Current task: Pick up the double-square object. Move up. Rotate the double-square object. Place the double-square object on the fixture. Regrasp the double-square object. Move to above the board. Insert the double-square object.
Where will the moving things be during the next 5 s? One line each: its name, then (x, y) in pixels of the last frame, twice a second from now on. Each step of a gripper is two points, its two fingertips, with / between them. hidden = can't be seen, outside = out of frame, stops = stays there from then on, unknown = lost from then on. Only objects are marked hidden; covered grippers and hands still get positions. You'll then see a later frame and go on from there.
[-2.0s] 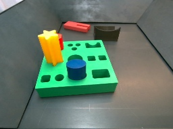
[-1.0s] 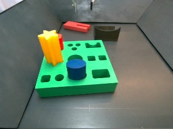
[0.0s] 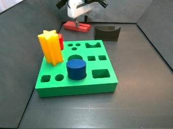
red double-square slotted block: (77, 27) (77, 27) (77, 27) (77, 26) (77, 24) (77, 22) (78, 20) (78, 15) (78, 14) stops
gripper: (86, 22)/(79, 27) (83, 24)/(76, 29) (80, 26)/(73, 31) (79, 27)/(76, 30) (79, 28)/(76, 30) (79, 25)/(76, 27) (80, 20)/(76, 22) (80, 16)/(76, 18) (80, 16)/(75, 17) stops

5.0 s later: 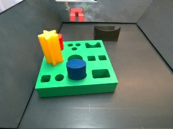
red double-square slotted block: (77, 14) (75, 15) (75, 14) (76, 14) (76, 14) (76, 14) (76, 14) (77, 14) (78, 14) (77, 15) (77, 18)
gripper: (81, 16)/(74, 16) (81, 17)/(74, 16) (80, 17)/(75, 16) (79, 18)/(76, 15) (78, 18)/(77, 15) (77, 18)/(78, 15) (76, 17)/(79, 15) (75, 17)/(80, 16) (74, 17)/(81, 16) (74, 16)/(81, 16) (74, 19)/(81, 19)

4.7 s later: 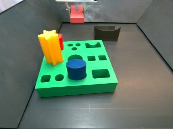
red double-square slotted block: (77, 15) (77, 21) (77, 27) (77, 30) stops
gripper: (74, 16)/(81, 16) (74, 22)/(81, 22) (74, 28)/(81, 28) (72, 32)/(84, 33) (71, 27)/(85, 27) (70, 19)/(85, 19) (70, 18)/(85, 16) (71, 19)/(83, 16) (73, 20)/(81, 15) (75, 21)/(79, 15) (78, 21)/(77, 15)

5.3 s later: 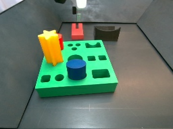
red double-square slotted block: (78, 32) (78, 32) (78, 32) (78, 32) (78, 32) (78, 32) (78, 32) (77, 30) (76, 24) (76, 18) (76, 10)
gripper: (79, 21)/(75, 15) (82, 20)/(73, 15) (84, 19)/(71, 16) (85, 19)/(70, 17) (85, 19)/(69, 18) (84, 26)/(70, 25) (84, 32)/(70, 31) (81, 32)/(75, 32) (81, 26)/(74, 25) (81, 19)/(74, 19) (81, 10)/(74, 10)

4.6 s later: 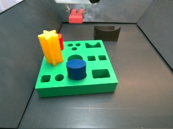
red double-square slotted block: (76, 16) (76, 8) (75, 1) (82, 1) (90, 2) (95, 2) (103, 0) (108, 2) (108, 9) (108, 16) (108, 22)
gripper: (81, 18)/(74, 17) (81, 8)/(73, 8) (81, 1)/(73, 0) (88, 2)/(80, 1) (94, 3)/(87, 2) (101, 3)/(93, 3) (108, 4)/(100, 4) (114, 3)/(105, 4) (115, 3)/(106, 4) (112, 17)/(105, 17) (112, 29)/(105, 28)

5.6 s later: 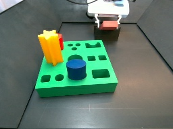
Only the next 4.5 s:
gripper: (115, 30)/(101, 29) (119, 20)/(102, 19) (121, 8)/(103, 7) outside outside outside outside outside outside (122, 3)/(103, 2)

